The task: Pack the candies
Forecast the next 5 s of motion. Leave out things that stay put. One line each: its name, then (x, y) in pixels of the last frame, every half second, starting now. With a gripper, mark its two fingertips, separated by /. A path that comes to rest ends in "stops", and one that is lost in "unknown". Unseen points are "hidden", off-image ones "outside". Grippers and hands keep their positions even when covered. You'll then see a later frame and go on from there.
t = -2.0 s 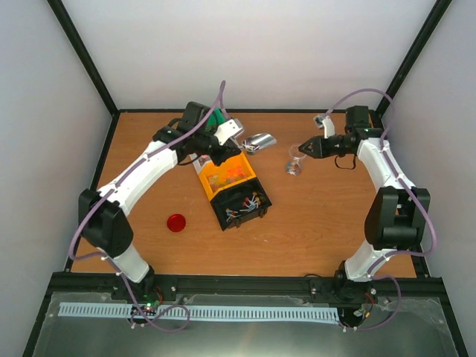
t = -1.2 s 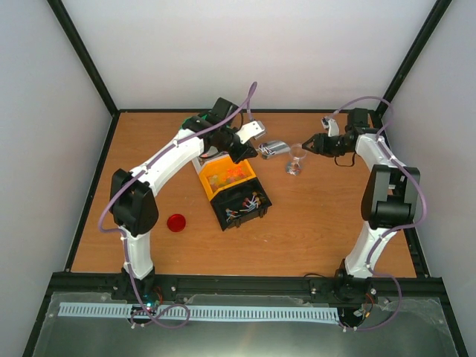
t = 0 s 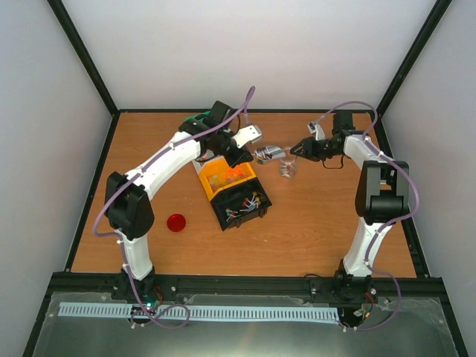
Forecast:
metal scoop: (268, 154) (266, 155) (264, 157) (263, 157) (265, 156) (264, 154) (264, 154) (264, 155) (265, 155) (251, 155) (231, 154)
robot's left gripper: (251, 158)/(252, 160) (250, 159)/(251, 160) (248, 161)/(249, 162) (248, 160)/(249, 161) (250, 157)/(251, 158) (250, 155)/(251, 157) (250, 155)/(251, 157) (250, 156)/(251, 158) (251, 156)/(251, 158) (243, 160)/(243, 162) (219, 151)/(221, 152)
robot's right gripper: (291, 152)/(296, 154) (289, 154)/(294, 155) (284, 157)/(290, 159) (286, 147)/(292, 148) (286, 148)/(293, 150) (286, 148)/(292, 150) (286, 148)/(293, 150) (286, 148)/(293, 150) (286, 148)/(293, 149) (287, 144)/(294, 145) (278, 153)/(285, 152)

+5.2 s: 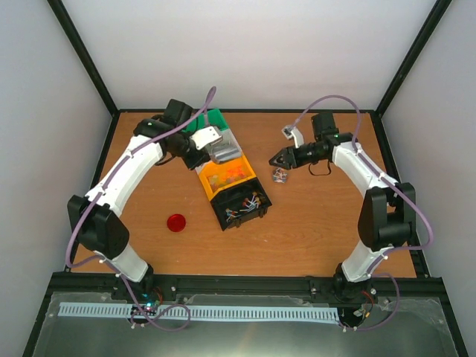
metal scoop: (224, 154) (207, 162) (207, 168) (215, 171) (224, 174) (231, 177) (227, 178) (222, 173) (220, 168) (223, 162) (235, 151)
robot's left gripper: (207, 158)/(208, 159) (188, 157)/(189, 159) (195, 163)/(196, 165) (199, 173)/(200, 174) (210, 178)/(210, 179) (219, 181)/(220, 182) (214, 182)/(215, 184) (205, 178)/(205, 179) (200, 177)/(201, 178) (201, 164)/(202, 165) (216, 157)/(216, 158)
robot's right gripper: (270, 163)/(277, 161) (263, 183)/(271, 178) (256, 190)/(263, 185) (254, 191)/(262, 186) (253, 192)/(261, 188) (252, 193)/(259, 188) (251, 194)/(258, 189) (252, 198)/(261, 191) (254, 197)/(264, 188) (255, 187)/(264, 176) (269, 163)/(280, 154)

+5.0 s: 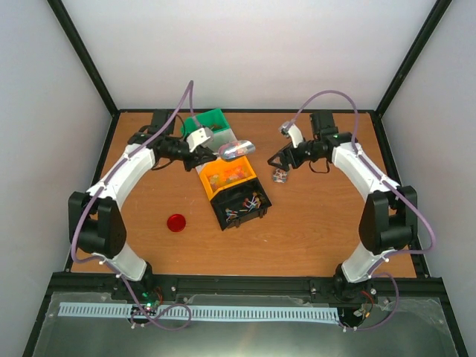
metal scoop: (235, 150) (254, 148) (259, 151) (264, 155) (265, 153) (266, 153) (267, 153) (268, 152) (268, 152) (264, 150) (230, 145)
robot's left gripper: (216, 156)/(216, 158) (236, 152)/(236, 154) (245, 156)/(246, 158) (247, 156)/(248, 158) (248, 155)/(249, 157) (251, 155)/(251, 156) (252, 152)/(253, 154) (252, 150)/(253, 152) (252, 147)/(252, 150) (252, 146)/(252, 148) (212, 145)/(212, 147)
robot's right gripper: (269, 162)/(280, 153) (287, 146)/(301, 142) (291, 148)/(310, 147) (293, 147)/(313, 146) (294, 146)/(314, 145) (295, 145)/(315, 144) (294, 144)/(315, 144) (294, 144)/(315, 143) (293, 142)/(313, 141) (293, 141)/(313, 140) (277, 145)/(293, 141)

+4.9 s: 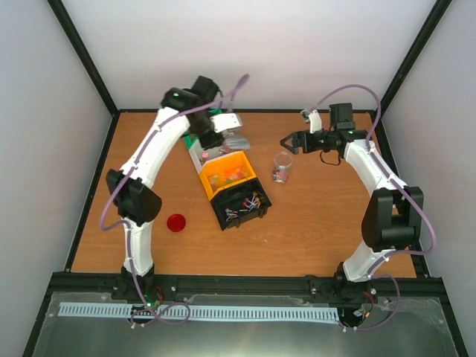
metal scoop: (235, 142) (206, 162) (207, 170) (214, 173) (217, 175) (223, 173) (227, 172) (230, 170) (226, 170) (220, 170) (218, 163)
robot's left gripper: (219, 143)/(220, 145) (189, 165)/(190, 166) (198, 170)/(199, 171) (202, 172)/(203, 173) (203, 174)/(205, 175) (209, 173)/(210, 174) (217, 175)/(218, 176) (216, 175)/(217, 176) (212, 174)/(212, 176) (198, 177)/(199, 179) (200, 170)/(200, 172)
robot's right gripper: (281, 143)/(297, 139) (256, 170)/(269, 159) (252, 180)/(264, 168) (251, 189)/(261, 177) (252, 194)/(260, 184) (253, 193)/(259, 186) (254, 192)/(259, 186) (254, 192)/(260, 186) (253, 193)/(259, 186) (253, 198)/(260, 188) (251, 189)/(258, 177)

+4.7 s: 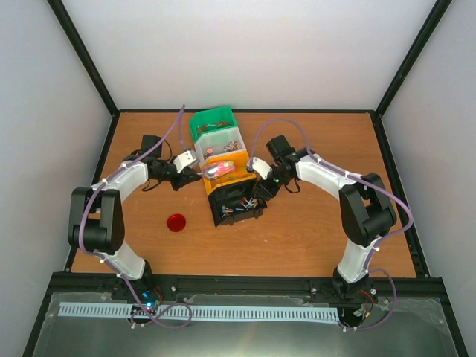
metal scoop: (217, 170) (219, 151) (233, 142) (247, 148) (258, 153) (262, 155) (264, 155) (266, 154) stops
robot's left gripper: (199, 176)/(199, 177) (201, 159)/(202, 161) (215, 150)/(216, 151) (224, 150)/(224, 151) (244, 157)/(244, 159) (244, 156)/(245, 157) (249, 157)/(250, 159) (250, 154)/(250, 155) (252, 152)/(252, 154) stops
robot's right gripper: (253, 197)/(260, 186) (248, 181)/(255, 169) (261, 163)/(271, 152) (285, 154)/(297, 146) (300, 154)/(312, 153) (299, 150)/(312, 151) stops

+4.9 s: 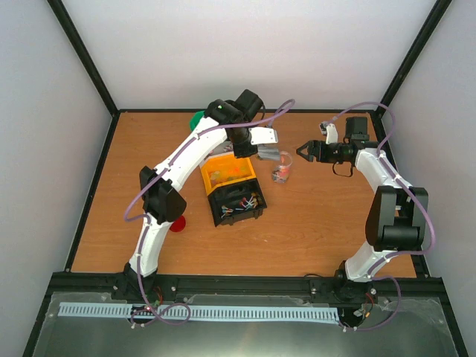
metal scoop: (267, 153) (267, 143) (267, 132) (205, 119) (176, 152) (173, 167) (175, 174) (174, 178) stops
robot's left gripper: (252, 150)/(252, 152) (250, 152)/(250, 154) (249, 134)/(250, 137) (189, 125)/(191, 126) (161, 166)/(163, 167) (165, 179)/(166, 179) (164, 181)/(167, 182) (161, 183)/(170, 186) (165, 200)/(173, 209) (172, 208)/(177, 216) (175, 212)/(175, 212)
robot's right gripper: (297, 152)/(312, 153) (296, 152)/(314, 152) (302, 139)/(322, 132) (312, 119)/(331, 110) (285, 142)/(297, 133) (283, 157)/(295, 148) (283, 160)/(295, 150) (284, 162)/(297, 150) (284, 167)/(297, 154) (282, 171)/(293, 155) (283, 176)/(294, 158)

